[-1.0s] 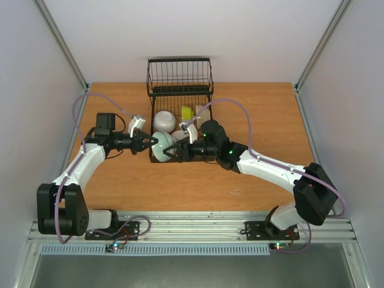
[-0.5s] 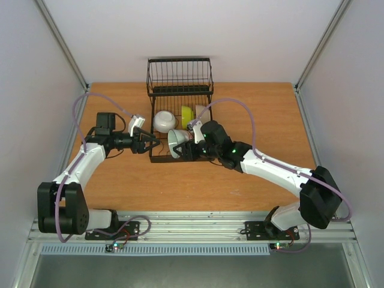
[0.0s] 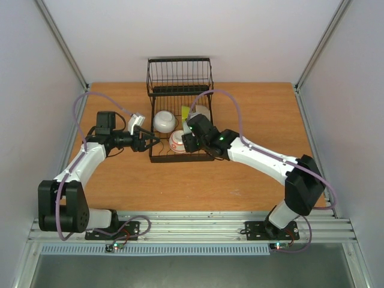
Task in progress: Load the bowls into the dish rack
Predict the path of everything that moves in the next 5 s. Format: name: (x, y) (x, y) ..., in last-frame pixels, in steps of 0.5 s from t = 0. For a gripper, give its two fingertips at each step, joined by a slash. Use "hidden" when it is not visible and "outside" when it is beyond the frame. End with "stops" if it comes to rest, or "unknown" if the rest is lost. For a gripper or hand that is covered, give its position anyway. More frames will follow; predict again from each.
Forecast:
pale green bowl: (193, 132) (195, 142) (196, 147) (194, 147) (197, 146) (200, 144) (201, 143) hidden (197, 145) (194, 146) (192, 145)
right gripper: (187, 140)/(191, 142) (189, 149)/(194, 148) (191, 154)/(196, 152) stops

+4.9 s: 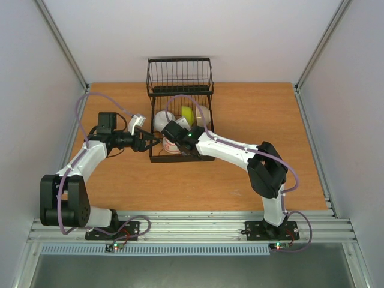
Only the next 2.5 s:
left gripper: (160, 140)/(160, 142) (158, 138)/(157, 140) (152, 132)/(150, 135) (146, 127)/(144, 131) (142, 126)/(141, 129) (140, 124)/(139, 127)
right gripper: (193, 154)/(197, 152) (196, 152)/(200, 152) (204, 145)/(206, 151) (211, 139)/(211, 149) (215, 137)/(215, 147) (218, 136)/(218, 145)

